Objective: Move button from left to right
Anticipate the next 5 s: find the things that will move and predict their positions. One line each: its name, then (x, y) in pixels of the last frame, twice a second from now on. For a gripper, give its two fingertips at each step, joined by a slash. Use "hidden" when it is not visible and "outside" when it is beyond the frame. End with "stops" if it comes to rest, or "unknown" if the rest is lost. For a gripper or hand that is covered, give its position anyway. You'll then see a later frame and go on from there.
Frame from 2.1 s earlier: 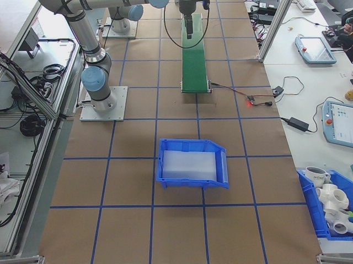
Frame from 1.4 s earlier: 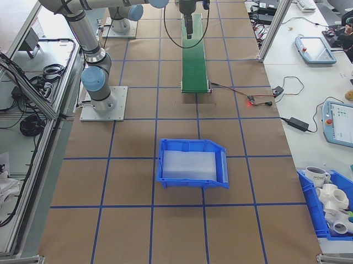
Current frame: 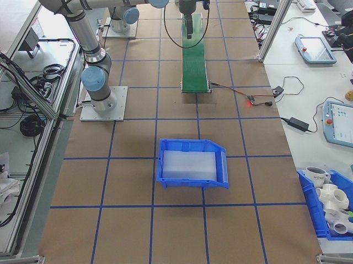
black robot gripper: (189, 38)/(189, 35) (189, 38)/(189, 35) (189, 38)/(189, 35) (189, 39)/(189, 35) (189, 39)/(189, 35) (189, 39)/(189, 35) (190, 40)/(190, 36) (192, 49)/(192, 44) (195, 59)/(195, 55) (198, 70)/(198, 65) (197, 68)/(197, 63)

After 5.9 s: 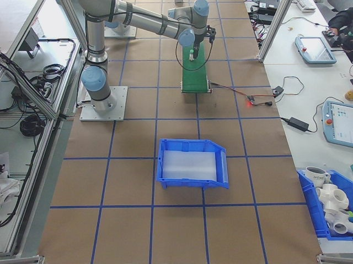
green-capped push button: (191, 56) (194, 62) (196, 68) (197, 86) (197, 113) (197, 137) (199, 155) (199, 162) stops
black robot gripper: (195, 58)/(195, 54) (196, 65)/(197, 61) (197, 72)/(198, 68) (199, 90)/(198, 86) (200, 117)/(196, 113) (201, 141)/(195, 137) (202, 157)/(196, 155) (201, 152)/(196, 151) (197, 134)/(197, 132) (193, 115)/(197, 113) (191, 88)/(194, 85)

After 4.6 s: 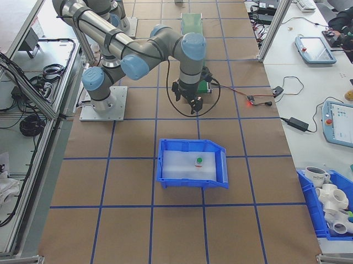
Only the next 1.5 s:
black robot gripper: (192, 113)/(197, 111) (190, 85)/(194, 82) (188, 56)/(190, 53) (187, 36)/(187, 32)

